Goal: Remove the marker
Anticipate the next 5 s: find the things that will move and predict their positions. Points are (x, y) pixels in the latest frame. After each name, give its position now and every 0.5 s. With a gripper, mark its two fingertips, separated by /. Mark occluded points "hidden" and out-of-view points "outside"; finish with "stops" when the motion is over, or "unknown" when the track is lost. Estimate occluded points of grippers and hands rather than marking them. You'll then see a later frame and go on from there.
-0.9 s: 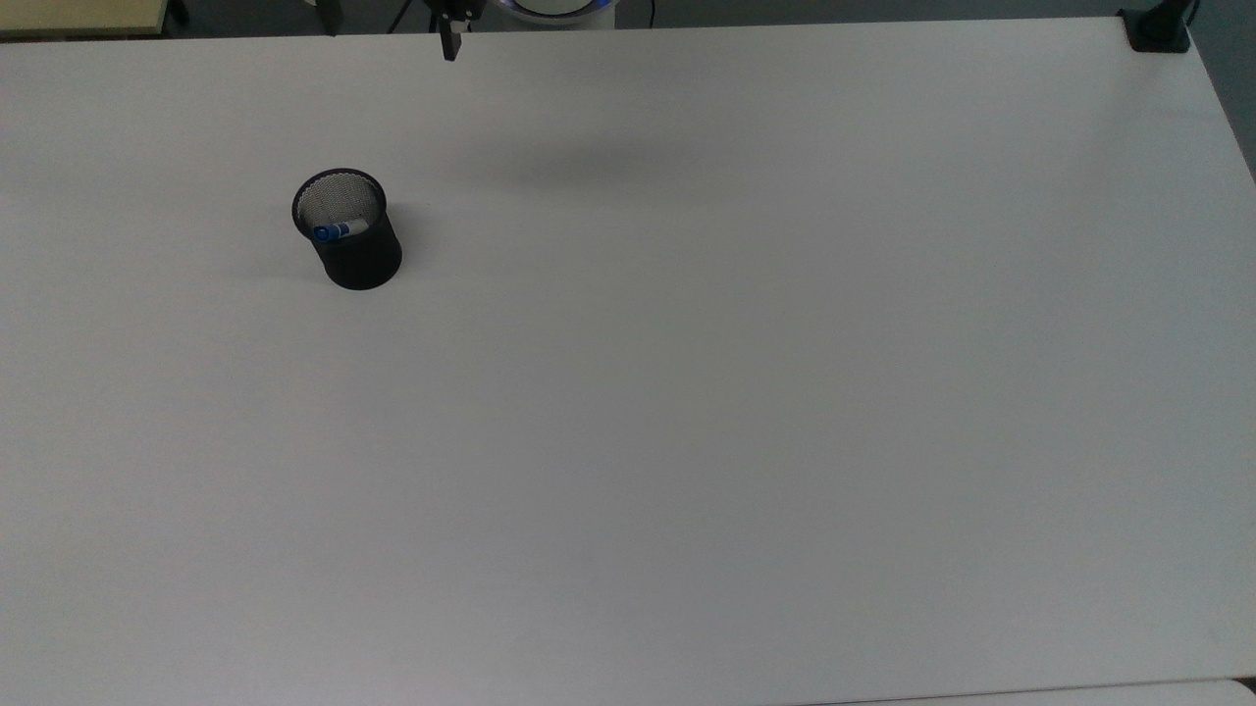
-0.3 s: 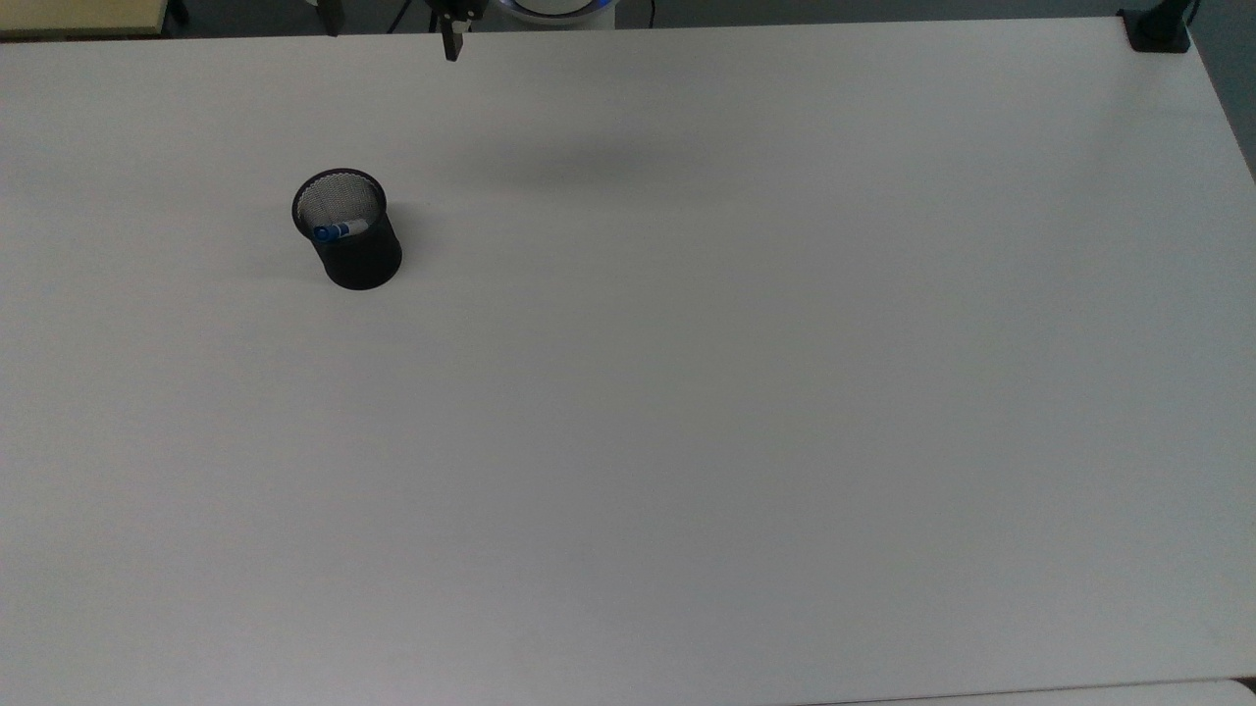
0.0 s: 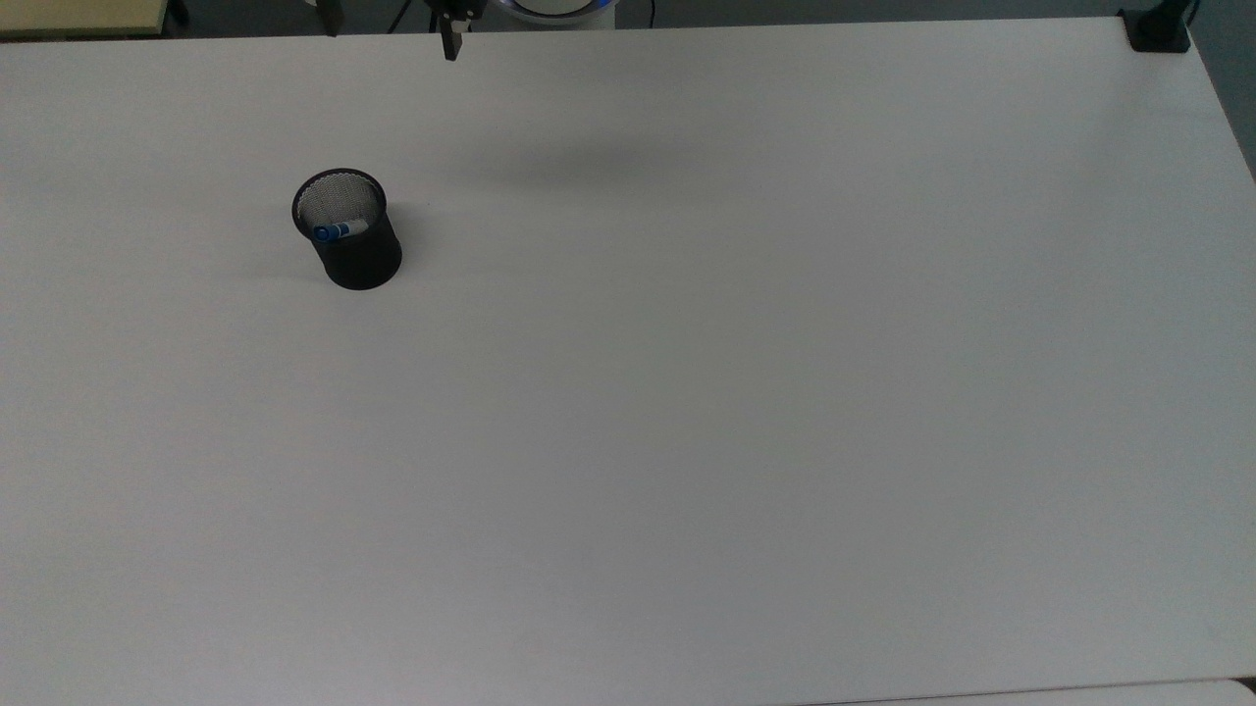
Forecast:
blue and white marker: (351, 229) (351, 229) (351, 229) (351, 229) (351, 229) (353, 229) (348, 222) (318, 177) (388, 150) (538, 209) (609, 238)
black two-finger gripper: (334, 33)/(451, 59) (287, 50)/(410, 46) (273, 132)/(386, 129) (279, 196)/(382, 197) (289, 241)/(383, 246) (316, 259)/(345, 261) (313, 250)/(333, 252) (283, 203)/(306, 205) (353, 177)/(374, 181) (516, 251)/(536, 253) (601, 289)/(619, 291)

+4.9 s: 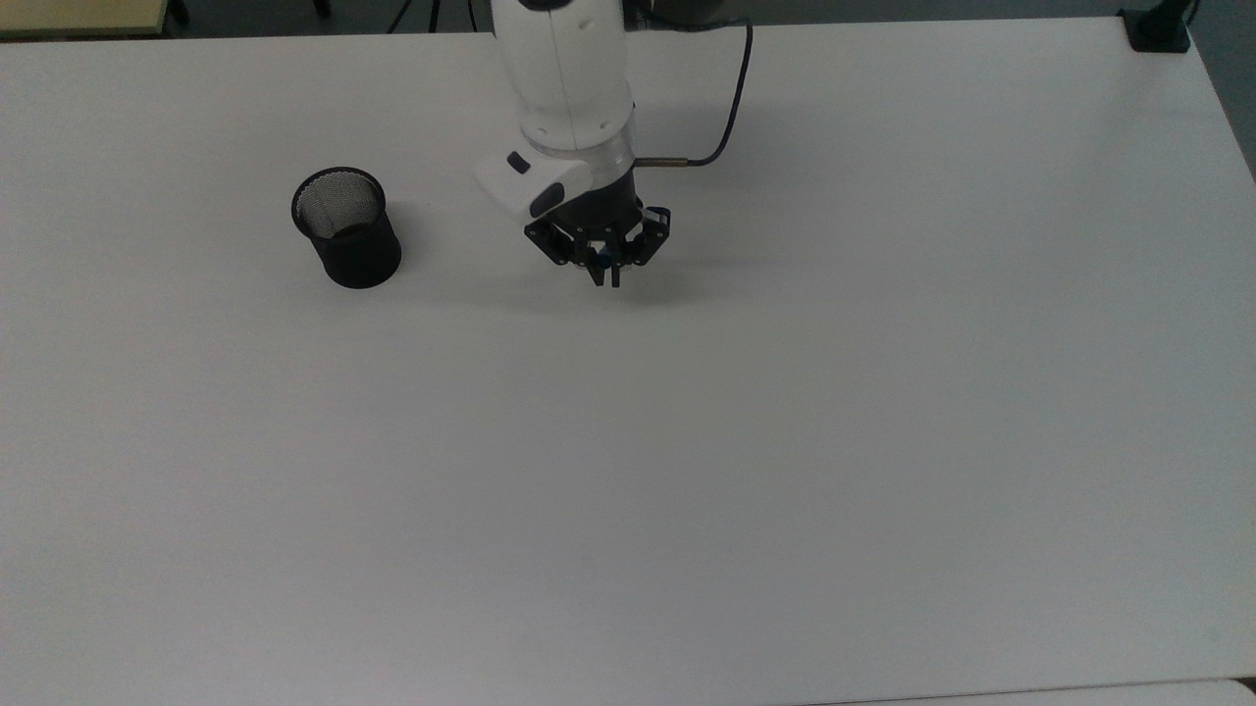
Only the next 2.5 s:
black two-finger gripper: (599, 284)/(616, 286) (611, 306)/(631, 308) (596, 311)/(648, 313) (568, 292)/(652, 298) (505, 204)/(607, 218) (428, 82)/(537, 107)

